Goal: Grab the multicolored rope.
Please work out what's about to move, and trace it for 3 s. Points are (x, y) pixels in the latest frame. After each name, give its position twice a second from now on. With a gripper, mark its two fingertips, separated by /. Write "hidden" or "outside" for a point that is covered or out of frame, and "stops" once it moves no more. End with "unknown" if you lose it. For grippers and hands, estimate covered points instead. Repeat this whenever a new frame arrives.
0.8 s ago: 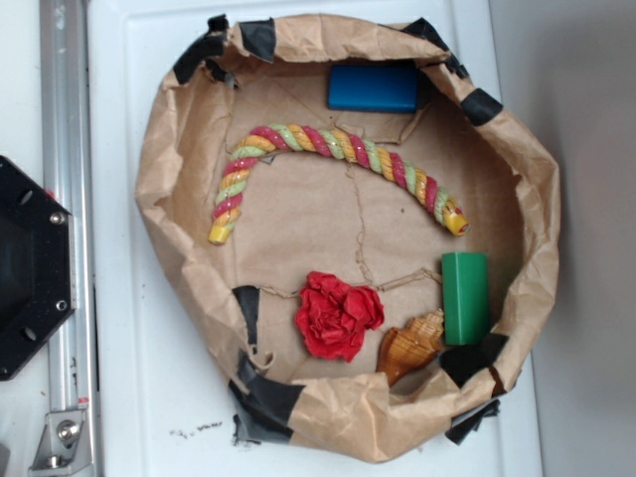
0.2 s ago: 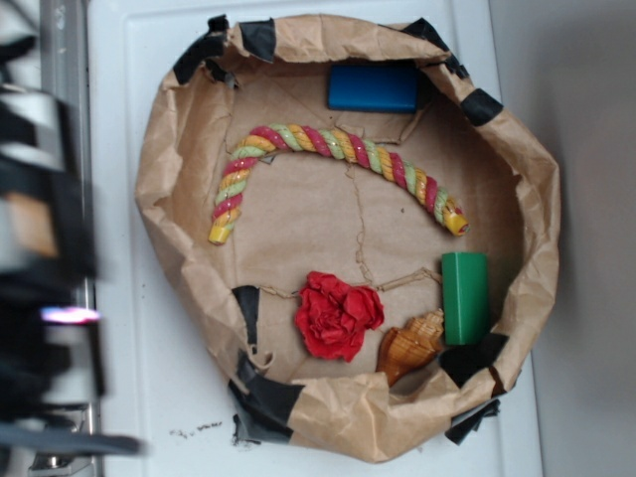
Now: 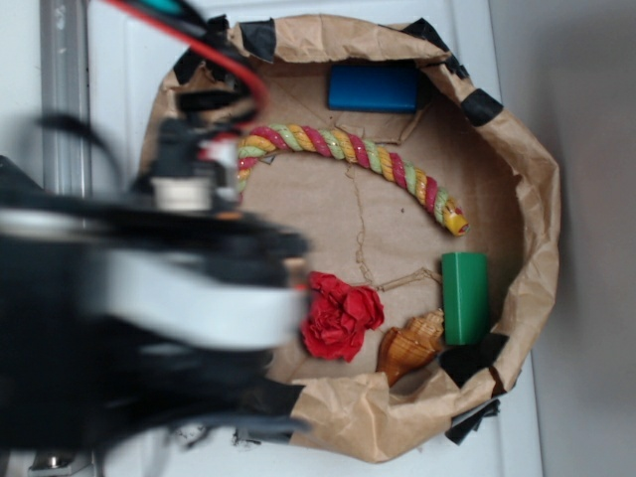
multicolored twisted rope: (331, 165) (331, 165) (331, 165) (331, 165) (316, 160) (297, 155) (285, 151)
robot's right gripper: (194, 177)/(206, 317) (361, 129)/(348, 230) (383, 105)/(359, 199) (426, 118)/(399, 203) (434, 173)/(411, 232) (365, 130)/(360, 171) (315, 96)/(321, 149)

